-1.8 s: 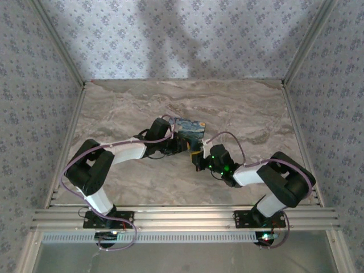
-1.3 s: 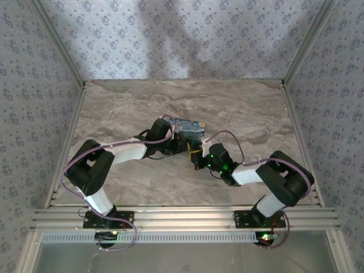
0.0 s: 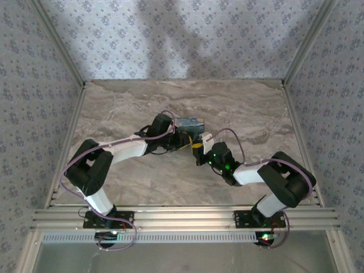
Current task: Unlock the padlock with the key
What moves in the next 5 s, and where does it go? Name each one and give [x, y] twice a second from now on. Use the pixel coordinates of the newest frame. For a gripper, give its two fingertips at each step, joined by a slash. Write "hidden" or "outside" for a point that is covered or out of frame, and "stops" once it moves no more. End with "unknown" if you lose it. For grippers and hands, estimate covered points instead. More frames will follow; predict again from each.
Starry Night tin box: [185, 133] [185, 131] [184, 131] [185, 130] [185, 129] [185, 130] [185, 129] [184, 129] [181, 129] [179, 129] [179, 127]
robot's left gripper: [188, 144]/[191, 143] [189, 142]/[191, 141] [188, 142]/[190, 141] [190, 142]/[192, 140] [190, 143]/[193, 141] [191, 144]/[193, 142] [192, 144]/[194, 142] [187, 148]/[191, 145] [173, 154]/[180, 148] [179, 151]/[184, 145] [179, 150]/[183, 144]

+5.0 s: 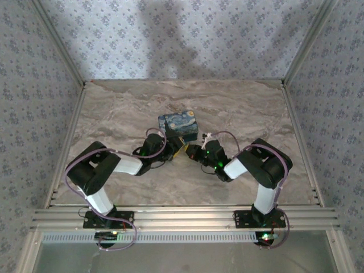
robot's left gripper: [179, 150]/[183, 144] [180, 147]/[183, 142] [182, 143]/[183, 141] [183, 142]/[183, 141] [184, 142]/[184, 142] [184, 143]/[184, 142] [184, 143]/[184, 143] [184, 143]/[184, 143] [183, 143]/[184, 141] [164, 141]/[169, 133] [158, 128]/[166, 122]
robot's right gripper: [186, 148]/[186, 148] [185, 147]/[185, 148] [185, 146]/[185, 147] [190, 145]/[194, 147] [186, 150]/[195, 140] [189, 156]/[192, 146] [187, 151]/[189, 145] [188, 147]/[188, 146] [187, 146]/[188, 146] [189, 149]/[189, 149] [193, 149]/[199, 150]

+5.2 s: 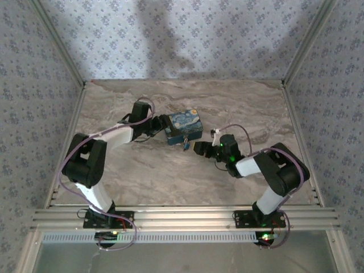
small blue padlock: [187, 146] [186, 146] [186, 145] [186, 145] [186, 145] [185, 144] [185, 144] [187, 143] [191, 141] [196, 137] [204, 147]
small silver key: [185, 150] [185, 150] [185, 149] [184, 148] [183, 148] [183, 147] [183, 147] [186, 147] [189, 144] [194, 141] [202, 151]
robot's left gripper: [162, 129]/[170, 123] [166, 133]/[174, 128] [166, 132]/[174, 127] [166, 132]/[174, 127] [166, 132]/[174, 127] [166, 131]/[174, 126] [166, 131]/[174, 126] [167, 131]/[175, 127] [168, 135]/[176, 130] [167, 137]/[176, 132] [156, 134]/[167, 128]
robot's right gripper: [193, 144]/[200, 145] [185, 140]/[192, 141] [183, 140]/[188, 140] [185, 141]/[189, 140] [184, 139]/[189, 139] [184, 139]/[187, 139] [186, 139]/[187, 139] [189, 139]/[189, 139] [193, 137]/[193, 137] [199, 132]/[199, 132] [205, 139]/[206, 139]

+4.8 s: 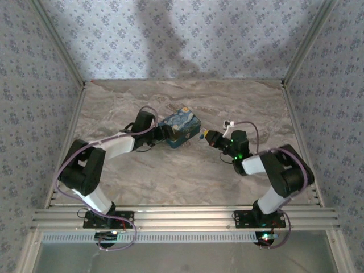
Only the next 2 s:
small blue padlock: [202, 136] [205, 160] [205, 171] stops
small silver key: [200, 140] [204, 162] stops
robot's left gripper: [161, 139]/[172, 133] [147, 126]/[159, 120] [126, 128]/[139, 121] [104, 137]/[121, 133] [103, 134]/[121, 132]
robot's right gripper: [205, 132]/[205, 132] [207, 159]/[207, 159] [210, 151]/[218, 153] [245, 131]/[264, 135] [243, 132]/[262, 134]

